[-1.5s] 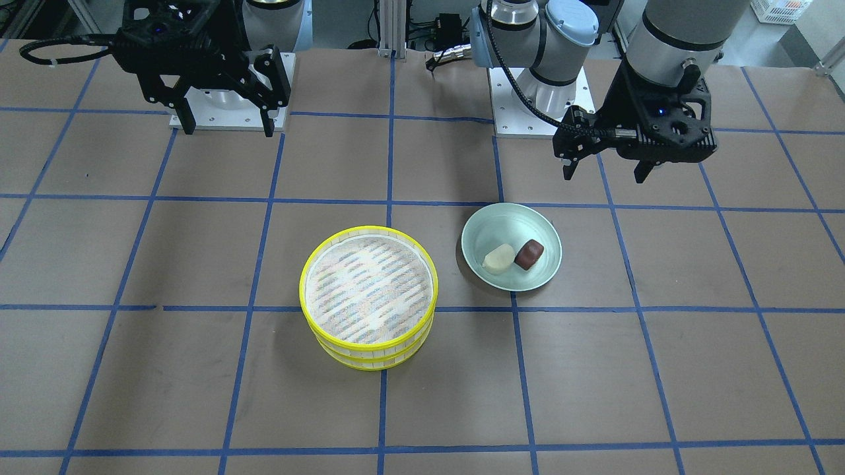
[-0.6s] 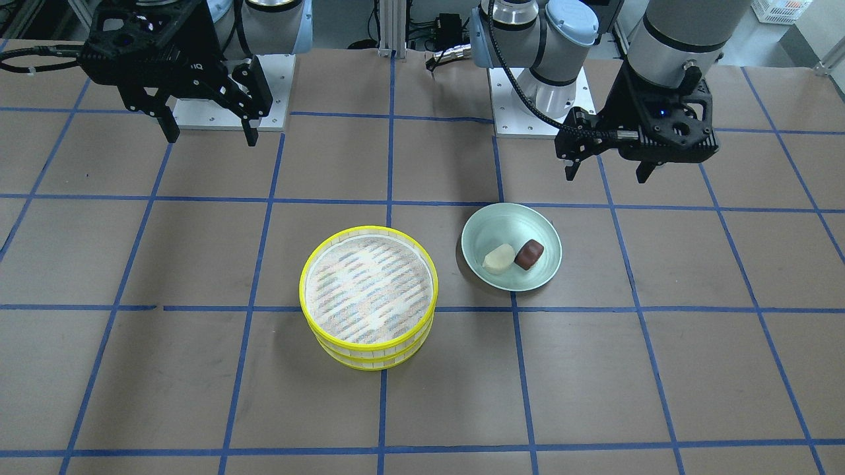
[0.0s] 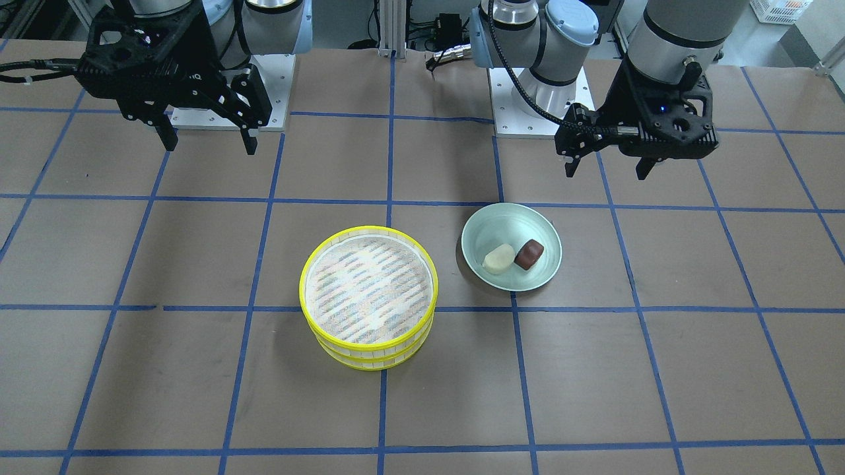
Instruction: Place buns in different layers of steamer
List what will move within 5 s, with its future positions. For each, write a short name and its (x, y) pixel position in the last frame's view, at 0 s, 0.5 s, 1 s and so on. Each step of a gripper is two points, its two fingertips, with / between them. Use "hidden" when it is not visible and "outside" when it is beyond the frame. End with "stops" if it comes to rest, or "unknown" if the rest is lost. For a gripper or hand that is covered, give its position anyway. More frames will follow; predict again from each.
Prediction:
yellow-rimmed steamer tier: (368, 292) (368, 292) (368, 292) (368, 292) (368, 292) (368, 292) (370, 291) (360, 284) (319, 264) (278, 243) (246, 227)
robot's left gripper: (633, 178)/(569, 175) (629, 173)/(566, 170) (600, 187)/(544, 185) (564, 203)/(517, 197) (551, 229)/(507, 213) (532, 256)/(493, 233) (521, 268)/(483, 243) (522, 277)/(485, 252) (518, 276)/(486, 254) (513, 272)/(505, 266) (518, 278)/(515, 276)
robot's right gripper: (251, 153)/(178, 149) (247, 154)/(174, 150) (248, 169)/(176, 164) (293, 243)/(230, 234) (319, 271)/(263, 263) (322, 280)/(275, 274) (313, 279)/(300, 277) (306, 274)/(301, 274) (282, 244)/(277, 243) (207, 223)/(201, 223) (170, 218)/(164, 218)

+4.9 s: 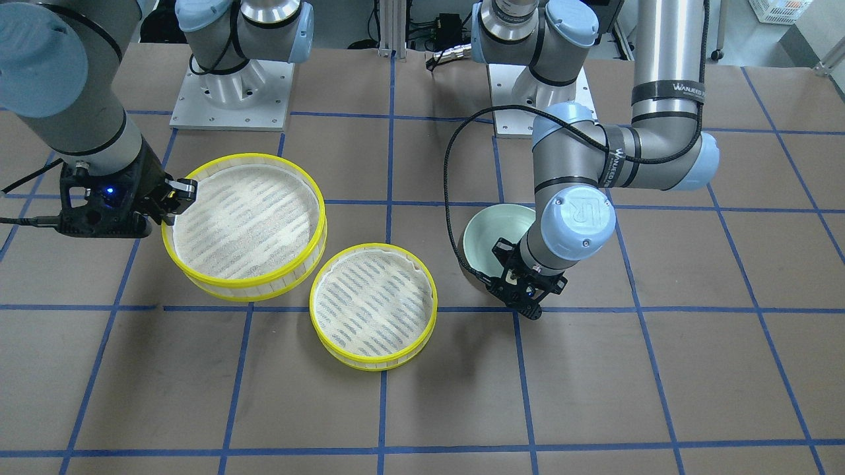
yellow-rimmed steamer tier: (246, 227) (246, 226) (246, 226) (247, 227) (250, 231) (253, 235) (286, 255) (361, 296) (368, 297) (372, 294) (376, 291)
robot's left gripper: (517, 277)/(513, 275) (510, 284)/(507, 282) (445, 298)/(442, 297) (385, 297)/(382, 295) (398, 305)/(372, 290) (489, 289)/(438, 270) (573, 257)/(521, 248) (563, 240)/(518, 229) (558, 245)/(515, 234) (554, 247)/(512, 237) (550, 248)/(512, 239)
robot's right gripper: (172, 219)/(166, 219) (169, 217)/(163, 217) (170, 217)/(165, 217) (172, 217)/(166, 217) (172, 217)/(166, 217) (171, 221)/(165, 221) (213, 242)/(208, 241) (294, 276)/(289, 275) (305, 278)/(300, 277) (306, 277)/(301, 276) (314, 274)/(310, 273)

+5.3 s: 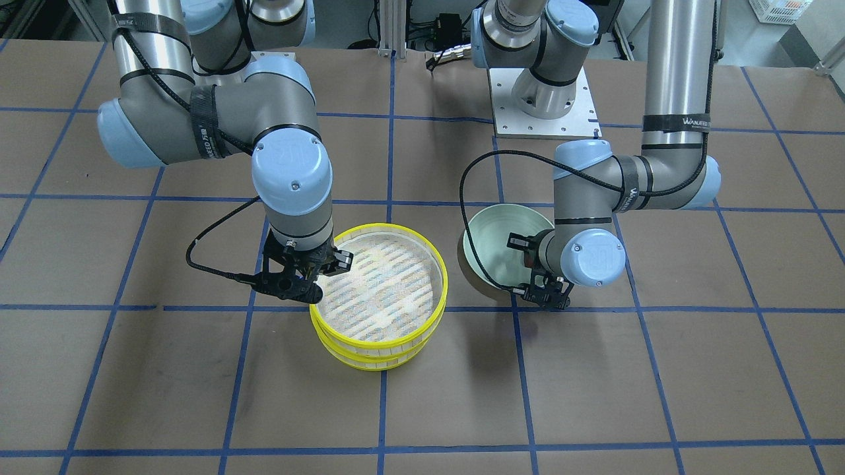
brown bun: hidden hidden (535, 268) (540, 255) (546, 239) (539, 231) (493, 246) (446, 261) (404, 274) (379, 278) (355, 281)
robot's left gripper: (545, 250)/(516, 242) (523, 256)/(514, 254) (528, 261)/(522, 259) (547, 249)/(541, 248) (557, 227)/(550, 226) (540, 222)/(533, 220) (497, 233)/(491, 232) (436, 254)/(429, 254) (400, 263)/(393, 264) (421, 260)/(376, 262) (436, 254)/(382, 258)
robot's right gripper: (315, 274)/(310, 273) (312, 275)/(307, 274) (308, 277)/(303, 276) (308, 277)/(303, 275) (309, 276)/(305, 275) (312, 275)/(298, 272) (296, 201)/(237, 191) (257, 122)/(187, 114) (235, 123)/(162, 121) (213, 144)/(137, 136) (244, 157)/(173, 148)

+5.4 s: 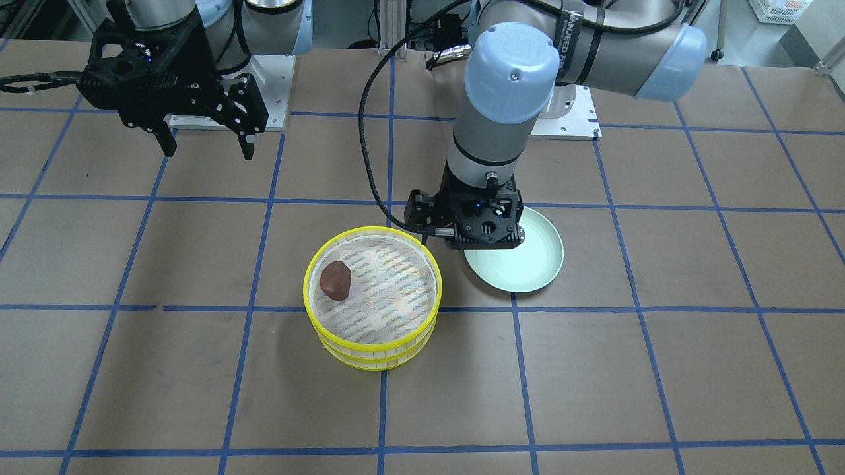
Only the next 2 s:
robot's left gripper: (481, 240)/(424, 241) (566, 213)/(504, 213) (598, 175)/(533, 174) (599, 155)/(535, 152) (597, 148)/(535, 144)
robot's right gripper: (248, 158)/(176, 154) (254, 142)/(184, 139) (245, 141)/(175, 135) stops

